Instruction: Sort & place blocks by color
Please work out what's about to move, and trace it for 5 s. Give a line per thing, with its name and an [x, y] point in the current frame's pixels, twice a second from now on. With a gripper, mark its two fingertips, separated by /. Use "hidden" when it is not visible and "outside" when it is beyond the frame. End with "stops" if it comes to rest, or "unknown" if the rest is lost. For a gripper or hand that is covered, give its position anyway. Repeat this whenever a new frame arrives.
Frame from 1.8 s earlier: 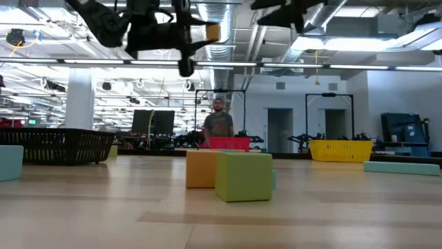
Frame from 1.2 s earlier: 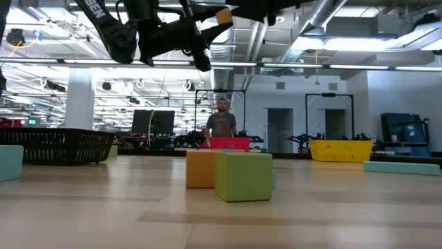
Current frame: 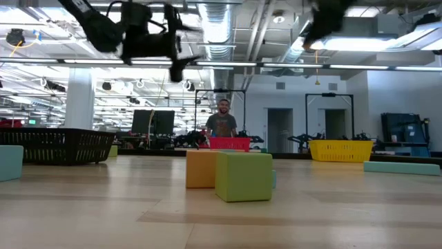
small orange block: [307, 46] [337, 104] hidden hidden hidden hidden hidden hidden hidden hidden hidden
green rectangular block: [112, 151] [112, 151] [112, 151] [112, 151] [112, 151] [112, 151] [112, 151] [113, 146] [92, 121] [78, 116] [77, 127]
robot's left gripper: [206, 55]/[206, 34] [139, 112]/[153, 104] [138, 112]/[153, 104] [136, 113]/[149, 106] [108, 128]/[124, 127] [99, 151]/[112, 154] [100, 155]/[112, 158] [114, 149]/[116, 149] [99, 110]/[99, 109] [67, 120]/[66, 120] [60, 130]/[56, 130]
robot's right gripper: [303, 46]/[305, 49] [340, 121]/[346, 121] [344, 140]/[353, 137] [331, 128]/[344, 125] [296, 87]/[307, 93] [294, 80]/[304, 87] [294, 76]/[303, 84] [294, 74]/[303, 82] [283, 66]/[293, 76] [278, 63]/[287, 73] [284, 63]/[293, 74]

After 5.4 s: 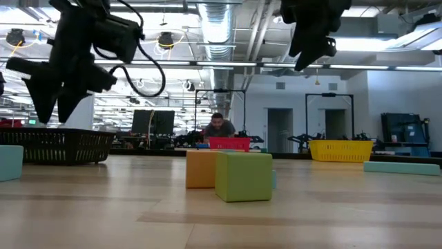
robot's left gripper: [61, 122]/[44, 122] [108, 101]/[86, 93] [81, 103]/[45, 92] [31, 92]/outside [55, 91]/[33, 76] [67, 93]/[51, 80] [110, 77]/[120, 69] [114, 78]/[124, 72] [114, 83]/[124, 77] [114, 83]/[124, 77] [109, 94]/[113, 89]
robot's right gripper: [291, 57]/[298, 71] [291, 17]/[301, 46] [268, 49]/[269, 68] [246, 135]/[242, 133] [240, 155]/[238, 153] [235, 154]/[236, 155] [292, 91]/[295, 91] [337, 122]/[341, 120] [338, 141]/[338, 138] [335, 139]/[333, 131] [325, 123]/[332, 120]

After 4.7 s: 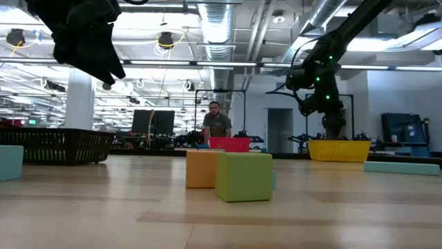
long light blue block: [401, 168] [401, 168] [401, 168] [401, 168] [401, 168] [325, 129] [257, 112] [230, 124] hidden hidden hidden
robot's left gripper: [114, 84]/[124, 79] [99, 100]/[96, 91] [106, 96]/[103, 86] [103, 96]/[97, 85] [104, 95]/[99, 83] [132, 83]/[139, 71] [141, 77]/[148, 63] [140, 77]/[148, 62] [139, 78]/[145, 64] [134, 82]/[136, 70] [35, 85]/outside
robot's right gripper: [337, 135]/[335, 125] [319, 105]/[328, 110] [376, 115]/[380, 121] [393, 155]/[394, 153] [400, 178]/[402, 175] [318, 129]/[321, 133] [236, 99]/[240, 103] [225, 126]/[230, 128] [228, 131]/[240, 134] [246, 91]/[254, 96] [282, 73]/[287, 88]

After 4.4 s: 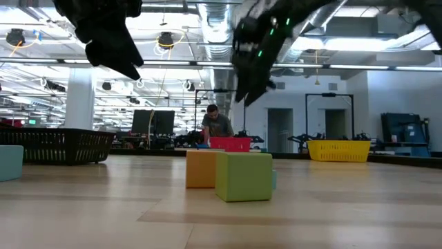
orange rectangular block: hidden hidden hidden hidden hidden [143, 19] [173, 1] [181, 0] [182, 0] [182, 0] [276, 39]
robot's left gripper: [139, 79]/[142, 67] [49, 86]/[11, 57] outside outside outside [128, 44]/[129, 31] [182, 4]/outside outside outside [195, 2]/outside [176, 58]/[179, 35]
robot's right gripper: [237, 102]/[247, 106] [277, 76]/[282, 87] [299, 71]/[302, 90] [298, 73]/[300, 91] [298, 72]/[300, 90] [270, 51]/[270, 71] outside outside outside outside [267, 38]/[264, 45]

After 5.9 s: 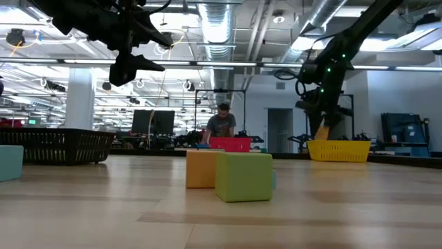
orange rectangular block: [322, 133] [319, 138] [317, 142] stops
light blue cube: [7, 163] [7, 163] [7, 163] [7, 163] [20, 157] [84, 125] [148, 94] [204, 79] [222, 120] hidden hidden
robot's left gripper: [164, 69]/[169, 47] [163, 69]/[166, 47] [136, 80]/[135, 58] [34, 93]/outside [17, 149]/outside [13, 183]/outside [77, 129]/[69, 128] [210, 85]/[213, 82] [225, 128]/[229, 126] [217, 133]/[226, 133] [199, 78]/[205, 76]
robot's right gripper: [312, 136]/[323, 137] [303, 112]/[318, 116] [305, 79]/[316, 91] [315, 54]/[319, 79] [326, 46]/[325, 71] [330, 50]/[328, 73] [316, 36]/[316, 64] outside/[295, 33] [282, 25]/[295, 59] [283, 37]/[296, 67] [276, 48]/[285, 72]

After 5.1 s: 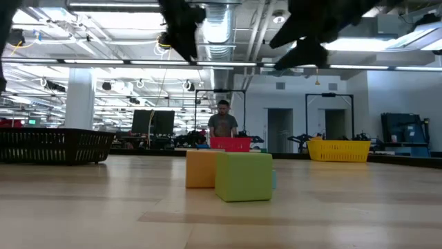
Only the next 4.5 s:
robot's left gripper: [191, 63]/[196, 60] [155, 33]/[159, 23] [141, 47]/[144, 36] [141, 47]/[144, 36] [142, 48]/[146, 39] [143, 47]/[147, 37] [142, 49]/[146, 40] [140, 52]/[143, 43] [139, 70]/[140, 62] [140, 93]/[137, 85]
robot's right gripper: [270, 48]/[276, 70] [220, 85]/[221, 97] [207, 144]/[208, 148] [205, 161]/[208, 163] [224, 94]/[227, 98] [231, 122]/[236, 124] [231, 117]/[245, 124] [246, 72]/[252, 85] [263, 70]/[255, 95] [258, 151]/[234, 151]

